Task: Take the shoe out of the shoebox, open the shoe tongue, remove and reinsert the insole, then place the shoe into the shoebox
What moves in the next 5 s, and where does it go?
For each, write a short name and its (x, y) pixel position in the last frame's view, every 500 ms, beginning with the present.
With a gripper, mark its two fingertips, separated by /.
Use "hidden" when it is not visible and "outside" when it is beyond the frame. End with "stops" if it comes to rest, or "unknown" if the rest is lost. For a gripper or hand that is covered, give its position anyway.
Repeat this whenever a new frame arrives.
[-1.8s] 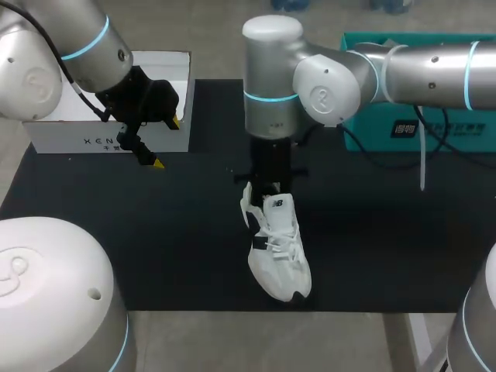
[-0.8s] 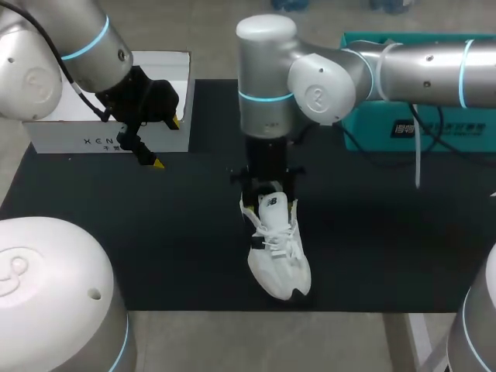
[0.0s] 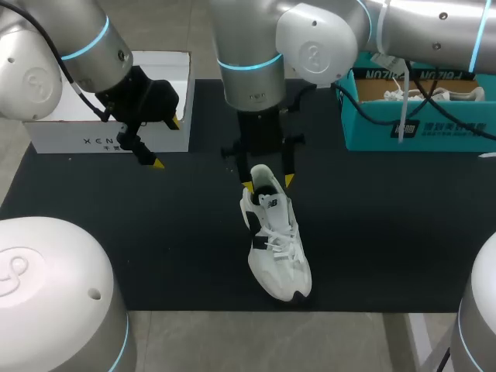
robot's right gripper: (253, 192)/(283, 186) (271, 217)/(272, 217) (270, 195)/(270, 195) (261, 185)/(275, 177) (258, 191)/(284, 168) (255, 188)/(265, 156) (268, 194)/(264, 158) (278, 183)/(267, 151) (269, 184)/(260, 154) (263, 188)/(255, 160) (265, 189)/(259, 161)

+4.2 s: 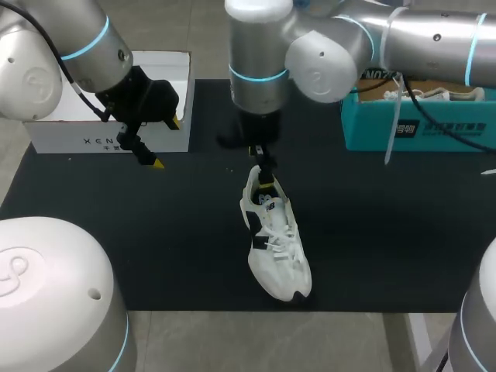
white sneaker: (276, 236) (276, 236) (276, 236) (276, 236) (283, 228) (311, 184) (313, 172) (342, 150) (424, 104) (471, 57) (471, 43)
robot's right gripper: (266, 186)/(257, 158) (264, 189)/(257, 161) (266, 189)/(259, 161) (265, 182)/(262, 171) (264, 174)/(263, 171) (286, 126)/(286, 123) (287, 110)/(286, 106) (315, 91)/(314, 88) (397, 48)/(397, 46) (452, 3)/(451, 1) outside

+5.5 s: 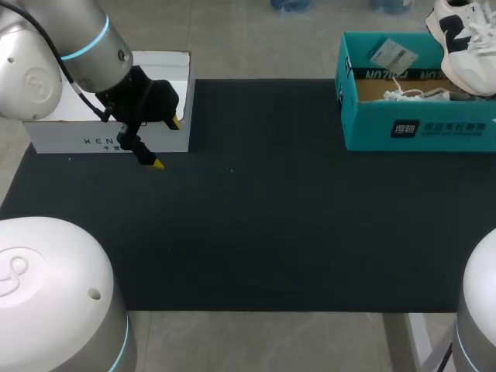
white sneaker: (467, 39) (447, 31) (429, 24) (420, 22) (418, 17) (420, 11) (425, 12) (431, 18) (431, 35) (428, 55) (423, 70)
robot's right gripper: outside outside outside outside outside outside outside (492, 3)/(494, 3) (492, 25)/(494, 25) (486, 45)/(490, 46) (478, 59)/(481, 60)

